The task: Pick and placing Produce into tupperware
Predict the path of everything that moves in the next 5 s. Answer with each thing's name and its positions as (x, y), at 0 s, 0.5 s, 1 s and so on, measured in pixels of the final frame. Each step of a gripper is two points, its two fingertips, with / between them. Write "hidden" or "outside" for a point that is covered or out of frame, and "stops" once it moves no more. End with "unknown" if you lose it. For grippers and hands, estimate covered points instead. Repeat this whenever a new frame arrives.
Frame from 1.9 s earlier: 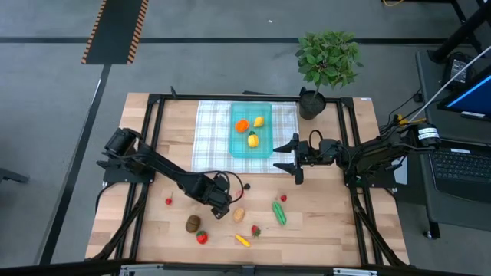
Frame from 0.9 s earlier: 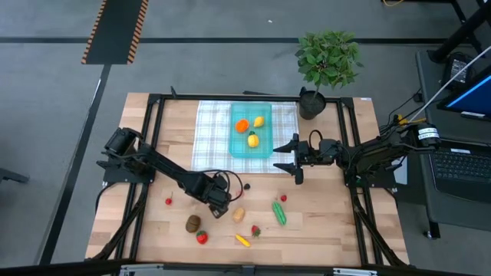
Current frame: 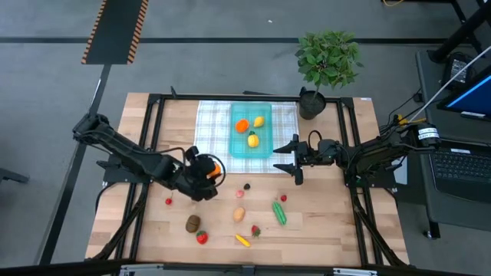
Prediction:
orange tangerine: (213, 170) (225, 177) (226, 183) (228, 164) (228, 149) (232, 140) (238, 133) (239, 131) (239, 134) (240, 140) (240, 141)
robot's left gripper: (216, 163)/(220, 173) (229, 172)/(232, 182) (232, 177)/(232, 188) (234, 159)/(236, 169) (231, 143)/(236, 151) (234, 132)/(238, 140) (242, 129)/(245, 137) (240, 128)/(243, 137) (242, 133)/(244, 142) (243, 139)/(245, 148) (243, 137)/(245, 147)

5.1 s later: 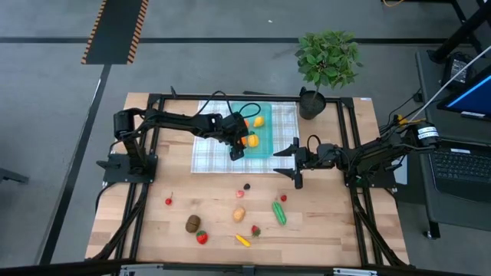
robot's left gripper: (243, 137)/(245, 147) (243, 137)/(245, 147) (256, 146)/(255, 159) (245, 155)/(245, 169) (223, 159)/(223, 173) stops
robot's right gripper: (273, 170)/(273, 156) (273, 170)/(273, 156) (269, 166)/(269, 151) (270, 173)/(269, 157) (283, 179)/(281, 164) (290, 190)/(290, 176) (289, 199)/(288, 185) (286, 205)/(284, 191) (285, 203)/(284, 194) (281, 205)/(280, 199) (281, 204)/(280, 200)

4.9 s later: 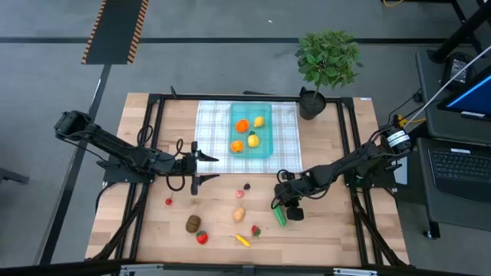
red raspberry: hidden hidden hidden (280, 164) (281, 166) (280, 163) (281, 154) (283, 142) (277, 138) (266, 132) (255, 127)
robot's right gripper: (281, 204)/(280, 200) (280, 198)/(279, 193) (276, 180)/(276, 175) (278, 169)/(278, 165) (280, 169)/(279, 164) (280, 171)/(279, 166) (280, 152)/(281, 148) (282, 144)/(284, 140) (274, 136)/(276, 132) (259, 123)/(261, 120) (253, 130)/(254, 126)

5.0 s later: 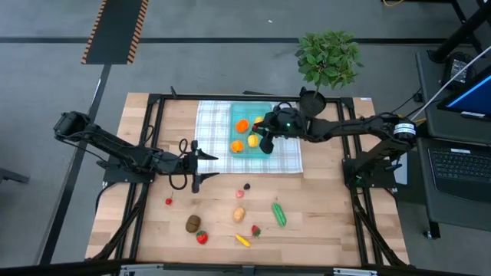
red raspberry: (255, 127) (262, 133) hidden hidden hidden hidden (266, 153) stops
robot's right gripper: (253, 130)/(254, 126) (260, 135)/(262, 132) (259, 135)/(261, 132) (258, 142)/(259, 138) (258, 145)/(259, 141) (256, 145)/(259, 139) (254, 146)/(256, 138) (271, 169)/(270, 160) (276, 169)/(275, 160) stops

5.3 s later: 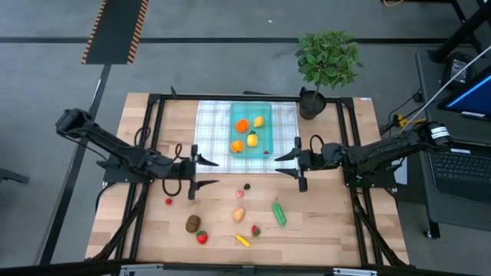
robot's left gripper: (219, 166)/(219, 180) (209, 174)/(207, 189) (198, 176)/(199, 189) (178, 189)/(184, 197) (168, 193)/(178, 200) (165, 197)/(174, 204) (164, 198)/(174, 205) (163, 196)/(173, 203) (165, 197)/(174, 204) stops

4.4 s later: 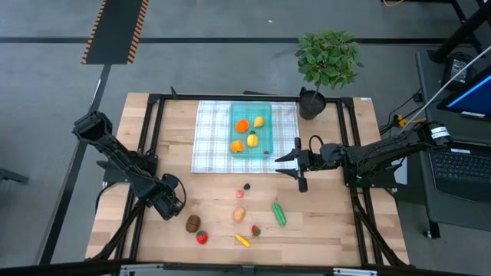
red cherry: hidden hidden hidden hidden hidden hidden hidden (221, 156) (224, 140) (230, 128) (236, 117)
robot's left gripper: (164, 198)/(172, 203) (166, 199)/(170, 202) (163, 202)/(167, 205) (176, 194)/(180, 197) (202, 172)/(205, 176) (219, 158)/(220, 163) (225, 160)/(225, 165) (224, 153)/(225, 158) (226, 139)/(228, 143) (234, 126)/(236, 130) (238, 113)/(240, 117)

